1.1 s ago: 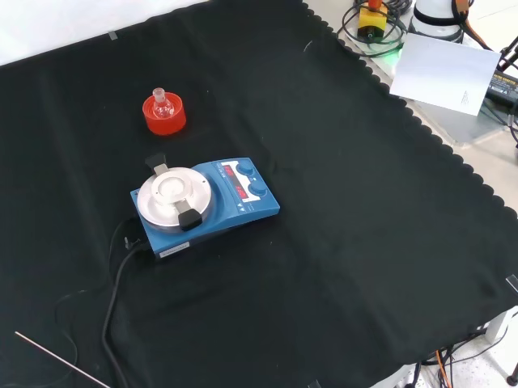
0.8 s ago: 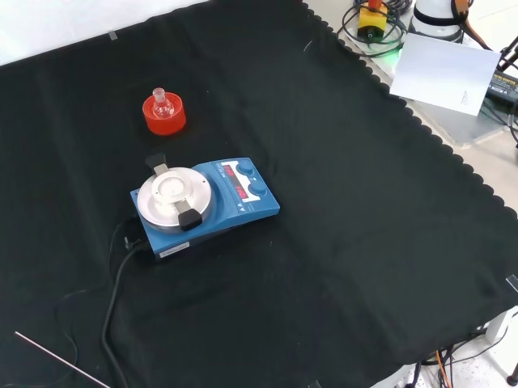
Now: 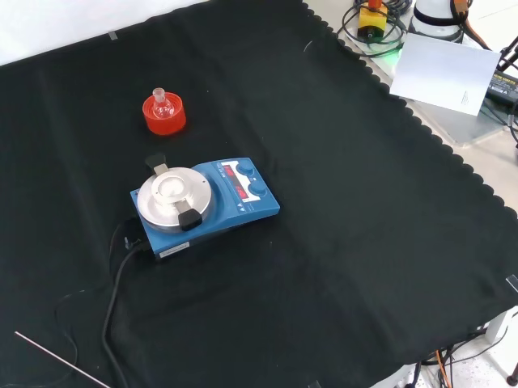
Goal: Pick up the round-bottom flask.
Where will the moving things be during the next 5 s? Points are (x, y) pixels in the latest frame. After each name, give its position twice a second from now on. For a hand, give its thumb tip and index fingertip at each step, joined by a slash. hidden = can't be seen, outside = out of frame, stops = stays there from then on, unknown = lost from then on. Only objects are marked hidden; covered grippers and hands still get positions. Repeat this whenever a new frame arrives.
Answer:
white five-fingered robot hand: outside outside outside (197, 11)/(159, 6) (180, 24)/(147, 19) (173, 51)/(135, 42) (172, 64)/(132, 56) (171, 73)/(135, 66) (170, 80)/(136, 74) (171, 84)/(137, 79) (171, 89)/(137, 83)

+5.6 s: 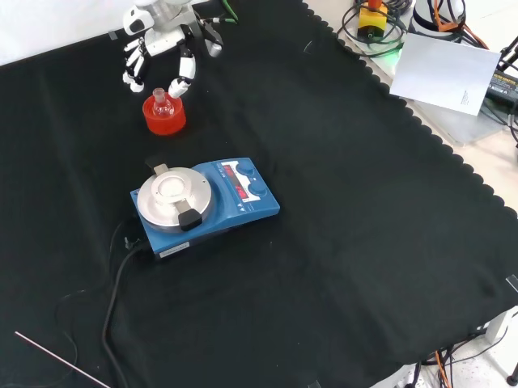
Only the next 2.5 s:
white five-fingered robot hand: (172, 95)/(138, 89) (174, 100)/(144, 96) (173, 101)/(144, 96) (170, 99)/(145, 94) (168, 97)/(147, 91) (165, 95)/(149, 89)

